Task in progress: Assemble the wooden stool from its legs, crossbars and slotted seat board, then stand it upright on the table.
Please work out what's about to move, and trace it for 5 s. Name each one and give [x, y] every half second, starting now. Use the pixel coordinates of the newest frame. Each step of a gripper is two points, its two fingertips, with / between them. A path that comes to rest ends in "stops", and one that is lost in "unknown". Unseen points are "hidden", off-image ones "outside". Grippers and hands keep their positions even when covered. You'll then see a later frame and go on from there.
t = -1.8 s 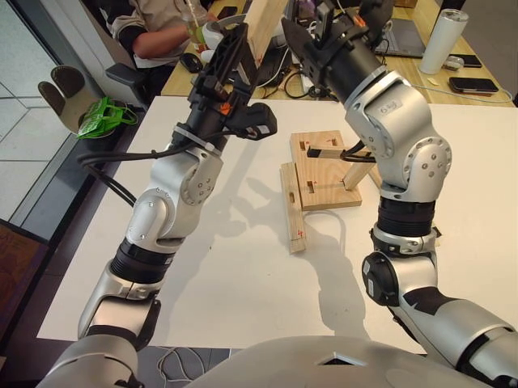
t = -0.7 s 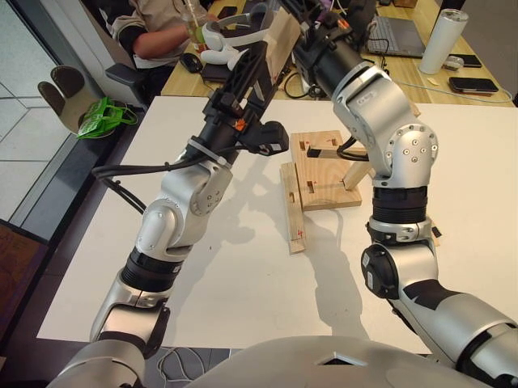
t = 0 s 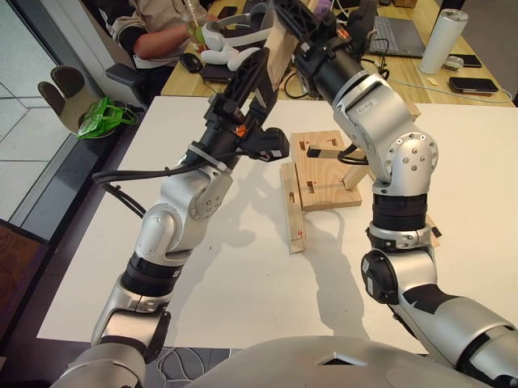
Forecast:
wooden leg with black-taped tip: [283, 40] [291, 36] [301, 36] [265, 41] [243, 44] [234, 50] [222, 51] [219, 49] [183, 35] [139, 19] [169, 78]
left gripper: [266, 48]/[275, 65] [264, 55]/[285, 105] [81, 0]/[157, 34] outside outside [201, 0]/[233, 4] [200, 0]/[225, 3] [195, 0]/[219, 2] [150, 0]/[176, 7] [95, 0]/[123, 14] [132, 62]/[157, 65]
right gripper: [282, 12]/[274, 0] [291, 10]/[285, 0] [297, 10]/[290, 0] [252, 44]/[271, 28] [223, 64]/[258, 44] [214, 73]/[249, 50] [215, 86]/[247, 56] [223, 86]/[250, 54] outside outside [457, 128]/[498, 133]

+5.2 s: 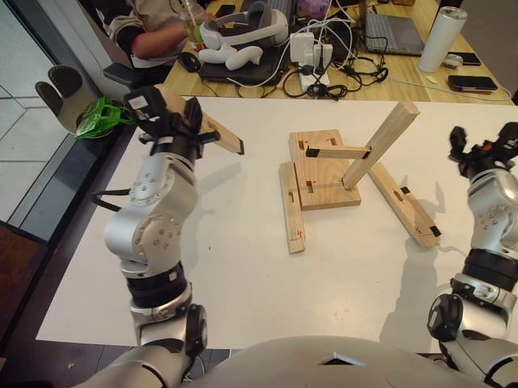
slotted wooden seat board: [325, 170] [322, 170] [315, 171] [315, 171] [315, 171] [312, 174] [312, 174] [321, 175] [330, 176] stops
wooden leg with black-taped tip: [201, 121] [208, 125] [215, 128] [249, 151] [259, 158] [261, 157] [268, 151] [281, 150] [294, 148] [299, 146] [297, 144]
wooden leg: [382, 146] [376, 147] [363, 153] [363, 153] [363, 153] [356, 157] [355, 158] [365, 162] [375, 166] [377, 166] [374, 162]
wooden crossbar with black-taped ends: [340, 152] [333, 153] [320, 154] [320, 154] [320, 154] [314, 157] [314, 157] [323, 157] [332, 158] [335, 157] [333, 153]
wooden leg marked 4: [293, 208] [288, 207] [274, 205] [274, 205] [274, 205] [268, 205] stops
left gripper: [172, 103]/[194, 97] [181, 107]/[204, 101] [188, 108]/[210, 102] [220, 131]/[242, 127] [234, 137]/[254, 135] [241, 136]/[261, 135] [249, 129]/[268, 129] [265, 128]/[284, 129] [281, 127]/[300, 128] [286, 126]/[305, 126] [284, 124]/[303, 124]
right gripper: [457, 128]/[498, 133] [401, 143]/[432, 143] [370, 152]/[396, 150] [362, 202]/[388, 192] [355, 205]/[380, 193] [351, 204]/[376, 191] [347, 203]/[372, 189] [345, 203]/[370, 188] [343, 204]/[368, 187] [379, 156]/[402, 136] [441, 77]/[460, 52]

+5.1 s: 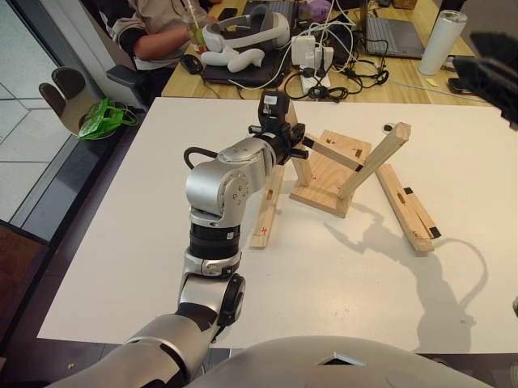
slotted wooden seat board: [332, 173] [332, 173] [333, 174] [333, 173] [331, 171] [328, 167] [324, 163] [326, 158] [337, 155] [341, 156] [360, 163]
wooden leg with black-taped tip: [297, 143] [298, 143] [298, 143] [298, 143] [296, 142] [294, 139] [290, 134] [292, 124] [304, 118] [313, 122] [347, 140]
wooden leg: [374, 161] [375, 161] [375, 162] [374, 163] [371, 164] [367, 159] [364, 152] [364, 143] [375, 143] [385, 142] [424, 144]
wooden crossbar with black-taped ends: [333, 153] [333, 153] [334, 153] [333, 155] [331, 155] [329, 153] [325, 148] [326, 138] [337, 134] [345, 136] [381, 146]
left gripper: [283, 124]/[303, 124] [284, 123]/[304, 123] [285, 122]/[305, 123] [285, 122]/[304, 123] [285, 122]/[304, 123] [283, 122]/[303, 124] [277, 121]/[298, 125] [275, 119]/[298, 124] [259, 116]/[287, 120] [186, 80]/[217, 78] [194, 81]/[224, 80]
right gripper: [453, 61]/[471, 36] [429, 94]/[446, 70] [404, 128]/[420, 105] [387, 152]/[402, 128] [382, 155]/[397, 129] [377, 150]/[392, 125] [372, 139]/[388, 116] [372, 117]/[393, 98] [366, 97]/[390, 76] [305, 89]/[340, 80] [354, 102]/[390, 101]

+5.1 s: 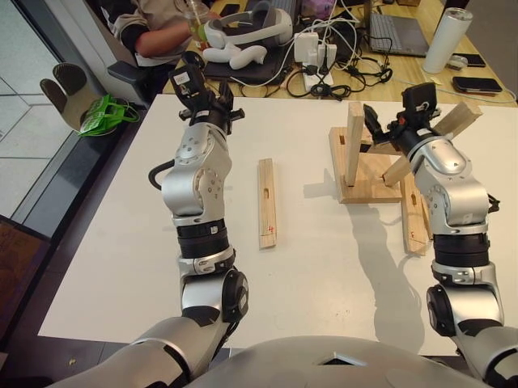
slotted wooden seat board: [364, 164] [365, 168] [365, 168] [366, 167] [365, 164] [363, 161] [365, 161] [368, 160] [371, 160] [360, 171] [354, 176]
wooden leg with black-taped tip: [354, 144] [357, 151] [359, 154] [361, 153] [362, 150] [362, 148] [367, 147] [380, 148] [389, 149] [344, 141] [319, 137]
wooden leg: [431, 144] [434, 148] [436, 150] [437, 149] [437, 144] [435, 140] [438, 138] [443, 133] [448, 129] [413, 156] [394, 170]
wooden crossbar with black-taped ends: [388, 148] [391, 156] [394, 159] [397, 158] [398, 154] [397, 150] [400, 150] [409, 148] [416, 146] [374, 157] [351, 162]
wooden crossbar with black-taped ends: [427, 214] [428, 215] [430, 215] [431, 214] [433, 214] [435, 213] [435, 214] [437, 214] [438, 215] hidden [438, 215]
left gripper: [196, 82]/[225, 80] [199, 81]/[228, 79] [203, 98]/[232, 96] [209, 126]/[236, 124] [208, 123]/[236, 121] [206, 121]/[235, 119] [206, 121]/[234, 119] [204, 121]/[233, 119] [204, 122]/[233, 120] [210, 123]/[239, 120] [213, 126]/[242, 124]
right gripper: [364, 104]/[401, 105] [369, 130]/[402, 122] [353, 88]/[388, 81] [324, 0]/[364, 0] [329, 76]/[368, 57] [306, 106]/[346, 85] [301, 149]/[338, 128] [347, 135]/[391, 117] [376, 136]/[423, 122] outside [378, 195]/[402, 168]

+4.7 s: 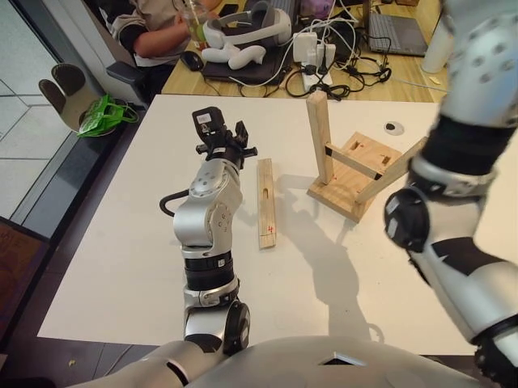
slotted wooden seat board: [355, 176] [353, 175] [350, 177] [350, 181] [346, 196] [346, 196] [346, 196] [343, 195] [328, 190] [312, 190] [327, 181]
wooden leg with black-taped tip: [321, 137] [318, 137] [315, 137] [313, 135] [303, 129] [303, 129] [303, 129] [301, 128] [291, 121] [285, 116] [303, 107]
wooden leg: [396, 170] [393, 170] [385, 172] [370, 175] [308, 184] [308, 184] [308, 184] [304, 182] [283, 171] [259, 161] [309, 131]
wooden crossbar with black-taped ends: [353, 162] [350, 162] [346, 162] [338, 161] [308, 158] [308, 158] [308, 158] [305, 157] [291, 150] [276, 145] [308, 126]
wooden leg marked 4: [266, 204] [266, 204] [266, 204] [266, 204] [266, 204] [266, 204] [266, 204] [266, 204] [263, 204] [250, 201] [241, 199]
left gripper: [212, 123]/[241, 120] [213, 128]/[243, 126] [204, 154]/[236, 152] [205, 151]/[226, 149] [206, 143]/[226, 141] [203, 144]/[223, 142] [209, 141]/[229, 138] [211, 147]/[232, 145] [208, 144]/[229, 141] [202, 142]/[222, 138] [200, 137]/[220, 132]
right gripper: outside [378, 195]/[402, 168] [261, 199]/[280, 170] outside [332, 207]/[347, 183] [389, 218]/[387, 185] [396, 239]/[386, 208] [378, 228]/[372, 201] [352, 218]/[352, 201] [326, 215]/[330, 205] [324, 210]/[330, 202]

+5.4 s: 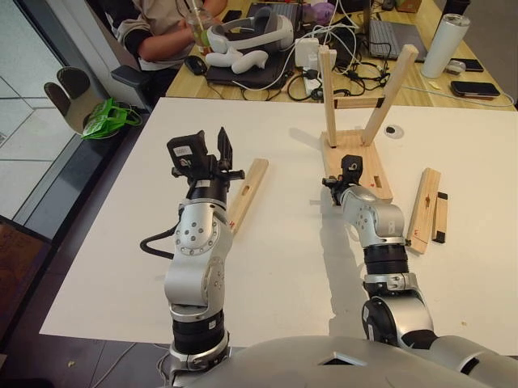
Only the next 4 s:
slotted wooden seat board: [355, 166] [352, 166] [348, 169] [342, 182] stops
wooden leg: [390, 95] [391, 95] [391, 98] [390, 111] stops
wooden crossbar with black-taped ends: [358, 103] [357, 102] [357, 104] [355, 116] stops
wooden leg marked 5: [422, 209] [422, 209] [422, 209] [422, 209] [421, 209] [420, 209] [418, 208] [409, 205] [409, 205]
wooden crossbar with black-taped ends: [438, 215] [438, 215] [438, 215] hidden hidden [438, 215] [448, 197] [458, 115] [331, 68]
left gripper: [202, 130]/[223, 127] [205, 124]/[226, 122] [204, 134]/[226, 134] [194, 189]/[217, 197] [216, 182]/[240, 189] [238, 176]/[263, 182] [238, 155]/[262, 154] [247, 123]/[268, 117] [298, 53]/[322, 47]
right gripper: [335, 202]/[342, 193] [334, 190]/[350, 182] [338, 166]/[365, 160] [364, 123]/[402, 117] [390, 169]/[422, 166] [416, 215]/[441, 216] [438, 217]/[455, 219] [451, 148]/[466, 147] [343, 121]/[362, 106]

